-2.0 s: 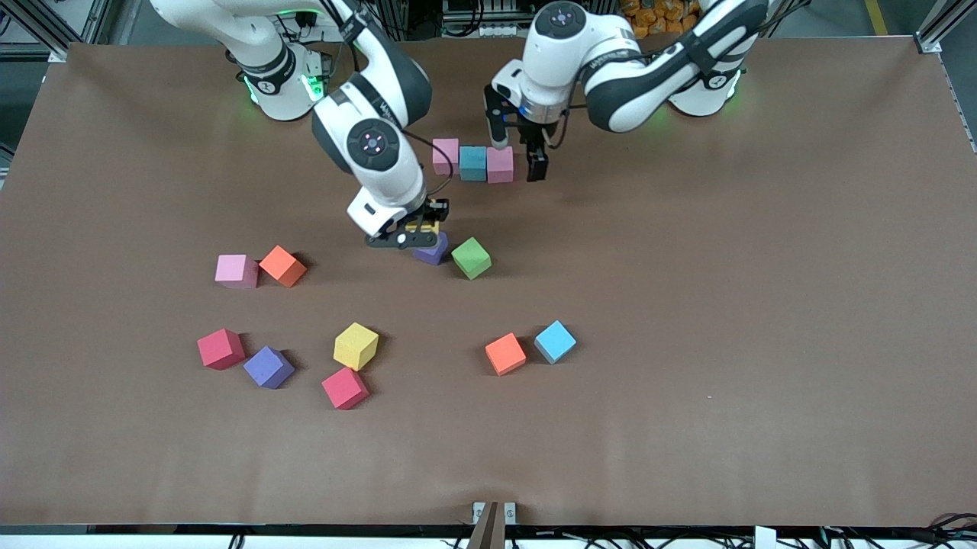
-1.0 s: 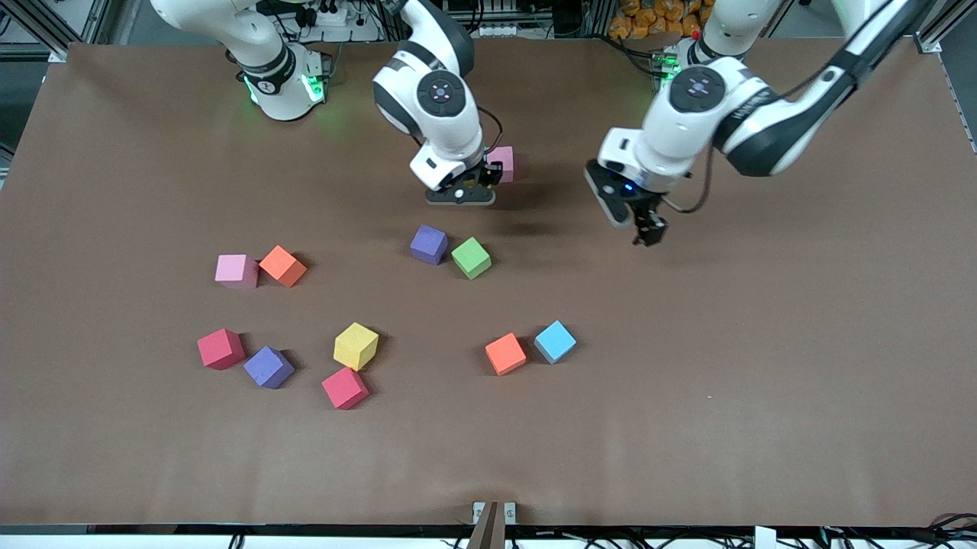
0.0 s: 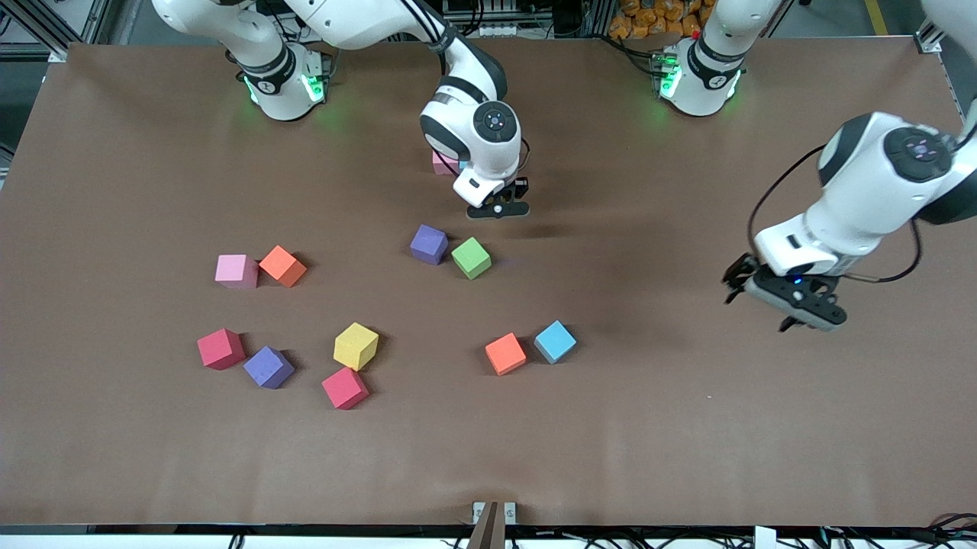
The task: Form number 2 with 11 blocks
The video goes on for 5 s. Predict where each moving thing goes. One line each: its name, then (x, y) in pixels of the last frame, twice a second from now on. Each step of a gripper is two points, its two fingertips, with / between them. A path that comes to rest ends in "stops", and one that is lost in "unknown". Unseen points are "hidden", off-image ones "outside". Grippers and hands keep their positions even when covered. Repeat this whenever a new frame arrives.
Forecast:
robot's left gripper: (732, 302)/(782, 327) (663, 312)/(709, 339) (599, 306)/(637, 337) (574, 308)/(606, 340) (550, 303)/(583, 334) (553, 312)/(585, 345) (541, 323)/(571, 357) (552, 333)/(585, 368) (550, 306)/(588, 342) (545, 282)/(586, 316) (523, 269)/(570, 294)
robot's right gripper: (484, 202)/(505, 201) (491, 193)/(512, 191) (491, 194)/(511, 192) (491, 194)/(511, 193) (491, 194)/(512, 193) (487, 196)/(513, 195) (481, 198)/(518, 196) (486, 200)/(524, 199) (459, 220)/(500, 224) (389, 266)/(431, 274) (340, 294)/(380, 307)

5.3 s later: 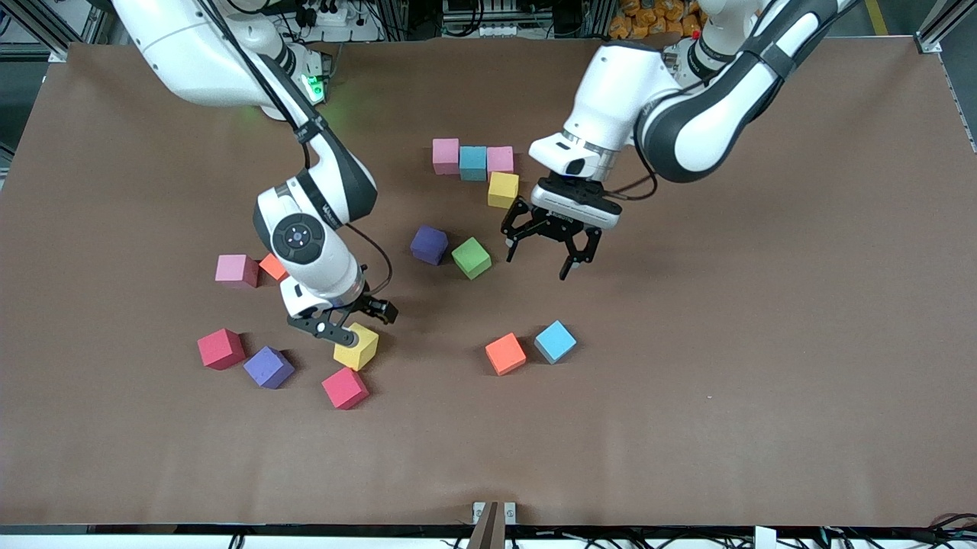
yellow cube: (356, 346) (356, 346) (356, 348) (356, 348) (356, 349) (356, 349) (358, 350) (380, 325) (449, 259) (483, 223) (499, 204)
robot's left gripper: (509, 261)/(558, 277) (508, 242)/(557, 244) (532, 242)/(582, 254) (558, 252)/(602, 277) (560, 268)/(600, 300) (558, 280)/(597, 311) (557, 303)/(595, 330) (561, 325)/(598, 351) (546, 331)/(581, 357) (540, 336)/(575, 362) (536, 335)/(571, 362)
robot's right gripper: (346, 306)/(384, 319) (326, 331)/(364, 346) (333, 336)/(369, 353) (333, 336)/(370, 352) (334, 334)/(371, 350) (340, 331)/(376, 346) (346, 334)/(370, 342) (362, 311)/(387, 315) (438, 243)/(461, 242) (476, 200)/(498, 196) (482, 192)/(504, 189)

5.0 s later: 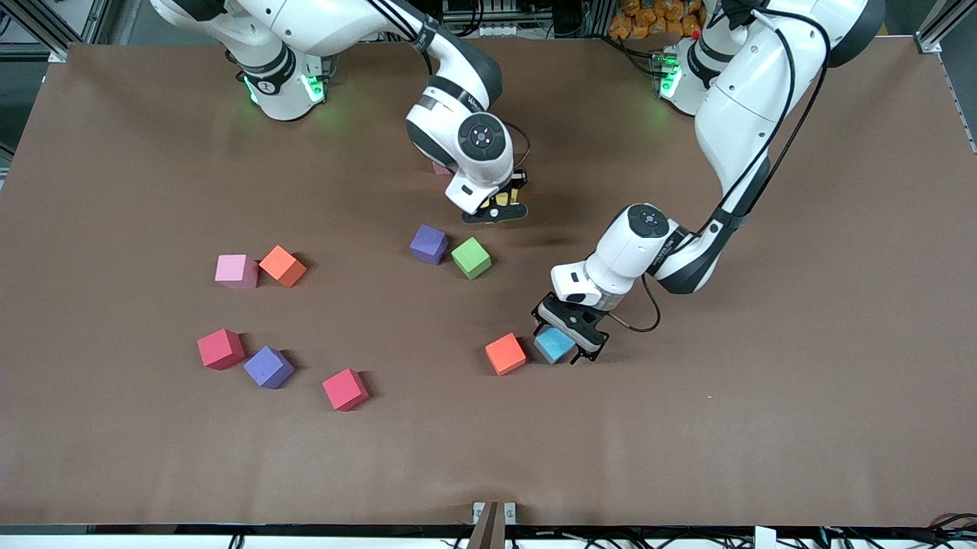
yellow cube: (499, 203) (493, 218) (497, 223) (501, 220) (502, 217) stops
light blue cube: (554, 342) (554, 342) (554, 344) (554, 345) (555, 347) (556, 348) (563, 355) (570, 356) (576, 352) stops
robot's left gripper: (536, 335)/(571, 361) (535, 335)/(569, 361) (532, 335)/(565, 361) (534, 340)/(565, 363) (537, 344)/(560, 362) (540, 349)/(557, 362) (548, 355)/(566, 368) (555, 363)/(574, 375) (562, 353)/(581, 365) stops
robot's right gripper: (483, 192)/(504, 189) (474, 198)/(496, 196) (482, 205)/(504, 204) (487, 202)/(508, 202) (489, 198)/(510, 198) (488, 200)/(508, 199) (488, 199)/(508, 199) (487, 199)/(509, 199) (477, 202)/(514, 201) (482, 204)/(519, 203) (469, 214)/(510, 214)

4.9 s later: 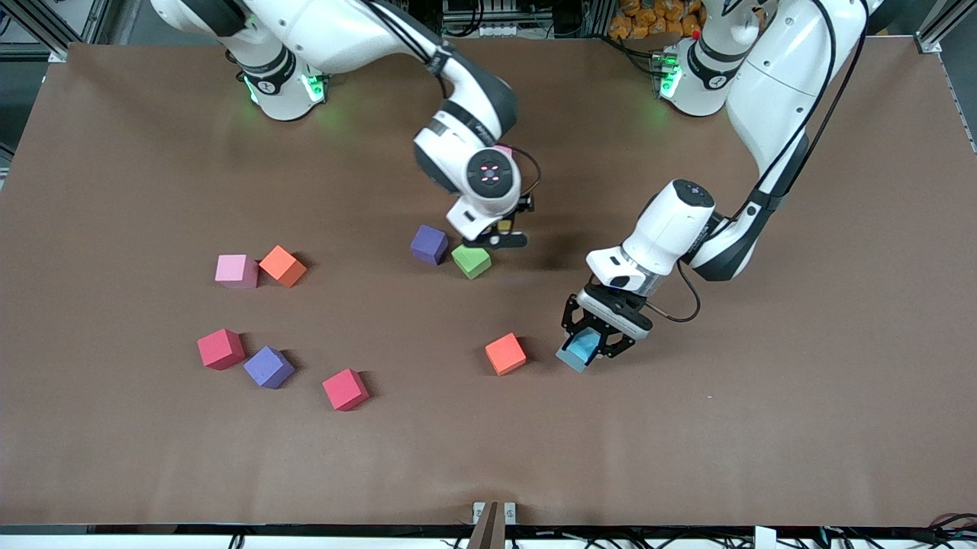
light blue cube: (579, 349) (570, 341) (543, 324) (486, 285) (453, 247) (433, 213) (440, 198) (457, 197) (465, 204) stops
robot's left gripper: (564, 350)/(585, 363) (556, 340)/(575, 354) (537, 327)/(554, 343) (464, 272)/(476, 290) (427, 244)/(436, 261) (414, 203)/(420, 221) (424, 185)/(429, 202) (441, 184)/(446, 201) (448, 192)/(452, 209) stops
robot's right gripper: (476, 208)/(517, 208) (392, 260)/(435, 268) (299, 292)/(342, 303) (259, 298)/(302, 307) (232, 267)/(271, 283) (237, 260)/(269, 286) (238, 259)/(266, 288) (256, 262)/(285, 289) stops

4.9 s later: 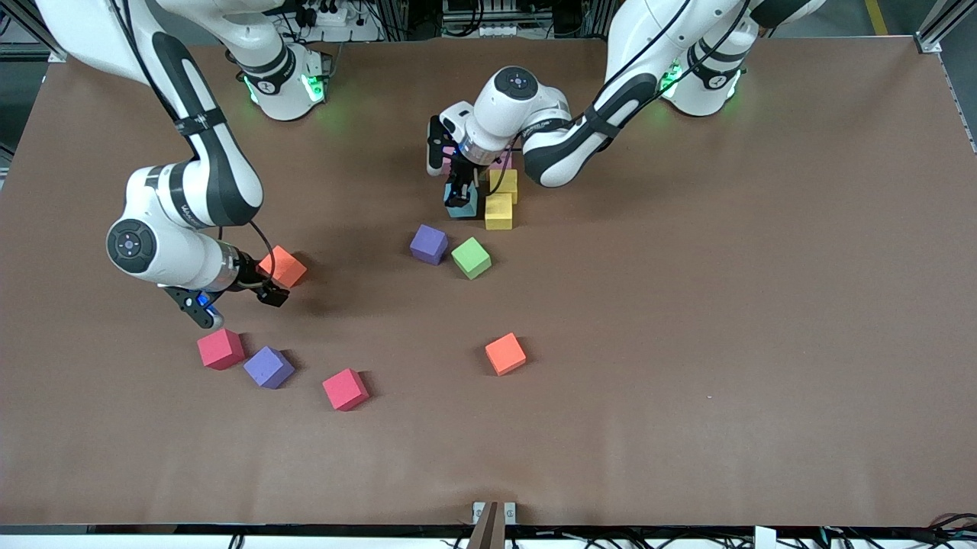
robot's left gripper: (447, 187)/(447, 203) (456, 191)/(456, 208) (458, 187)/(458, 204) (459, 186)/(459, 203) (459, 184)/(459, 205) (461, 176)/(460, 209) (461, 177)/(460, 210) (467, 183)/(464, 215) stops

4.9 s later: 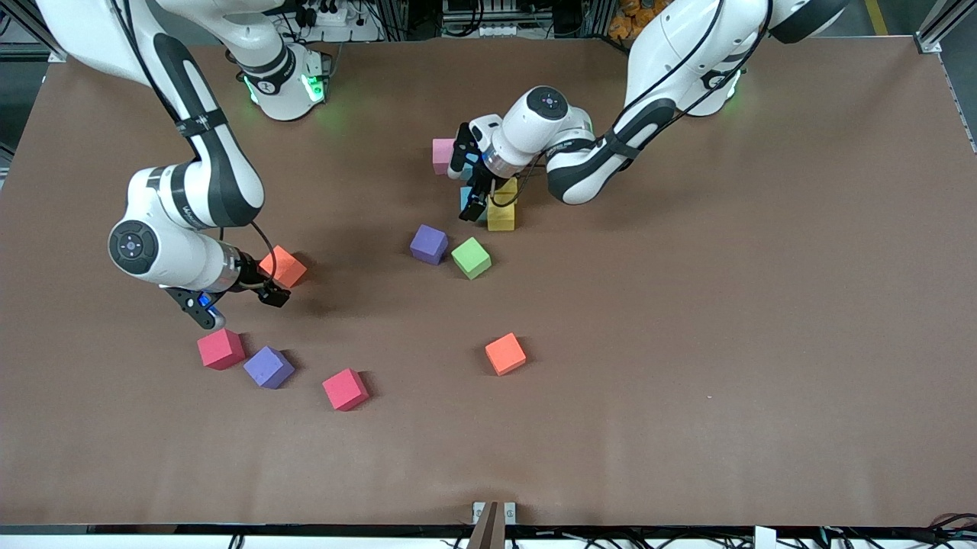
robot's left gripper: (468, 186)/(461, 217) (469, 187)/(461, 217) (470, 187)/(461, 218) (470, 188)/(461, 218) (467, 185)/(460, 216) (456, 176)/(451, 208) (448, 184)/(458, 219) (500, 218)/(533, 250) (591, 226)/(637, 249) (667, 235)/(720, 249) (685, 223)/(740, 235)
robot's right gripper: (257, 267)/(286, 294) (257, 267)/(285, 294) (256, 267)/(285, 294) (257, 267)/(286, 294) (258, 267)/(287, 294) (258, 268)/(287, 295) (294, 268)/(327, 291) (365, 257)/(403, 270) (413, 236)/(451, 246) (408, 238)/(446, 247) (404, 239)/(441, 247)

